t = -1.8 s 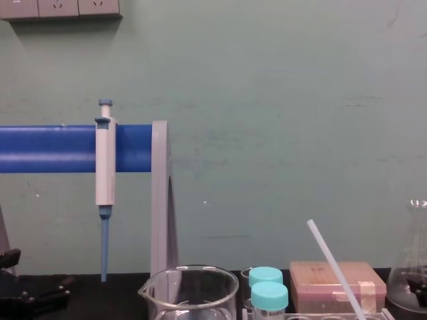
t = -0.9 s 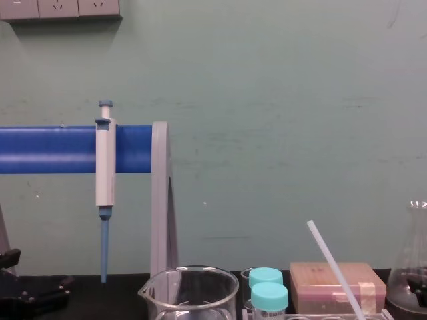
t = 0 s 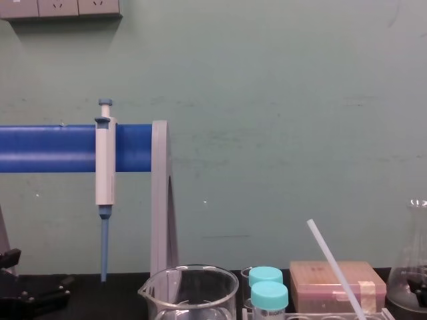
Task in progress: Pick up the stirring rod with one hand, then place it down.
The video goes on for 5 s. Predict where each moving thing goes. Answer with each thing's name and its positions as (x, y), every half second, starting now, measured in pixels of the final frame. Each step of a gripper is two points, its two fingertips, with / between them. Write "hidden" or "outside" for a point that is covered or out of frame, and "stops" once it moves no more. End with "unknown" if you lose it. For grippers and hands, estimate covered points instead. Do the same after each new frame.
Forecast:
translucent white stirring rod: (350, 296) (350, 296) (350, 296) (350, 296) (350, 296) (350, 296) (350, 296) (350, 296) (350, 294) (352, 285) (352, 244)
right black gripper: (418, 295)/(409, 281) (409, 248)/(420, 238) (378, 229)/(405, 219) (331, 256)/(363, 240) (305, 273)/(338, 252) (294, 269)/(327, 250) (299, 267)/(323, 253) (304, 265)/(320, 255) (309, 261)/(318, 256) (313, 249)/(318, 246) (319, 201)/(325, 197)

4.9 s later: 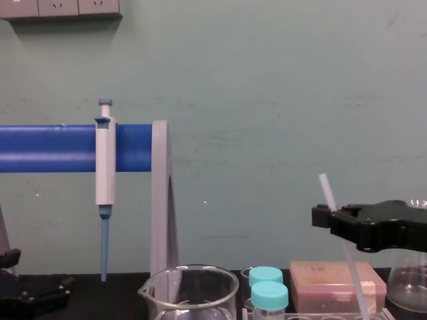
translucent white stirring rod: (350, 259) (363, 184) (373, 123) (374, 120) (375, 122) (375, 123) (376, 123) (378, 124) (378, 128) (384, 154) (390, 204)
right black gripper: (315, 217)/(320, 214) (336, 134)/(342, 131) (352, 67)/(360, 64) (353, 64)/(360, 62) (353, 66)/(360, 63) (352, 67)/(359, 65) (354, 67)/(362, 64) (355, 68)/(363, 65) (356, 70)/(363, 68) (360, 94)/(368, 92) (366, 142)/(372, 139)

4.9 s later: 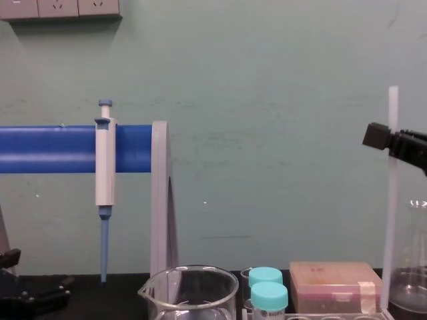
translucent white stirring rod: (392, 198) (384, 226) (376, 253) (373, 274) (372, 283) (368, 287) (361, 292) (356, 295) stops
right black gripper: (368, 135)/(374, 133) (358, 169)/(365, 166) (349, 203)/(356, 199) (345, 228)/(352, 224) (344, 237)/(351, 233) (340, 240)/(352, 233) (335, 242)/(354, 230) (341, 247)/(362, 231) (394, 264)/(392, 254) (405, 268)/(398, 259) (404, 269)/(398, 260)

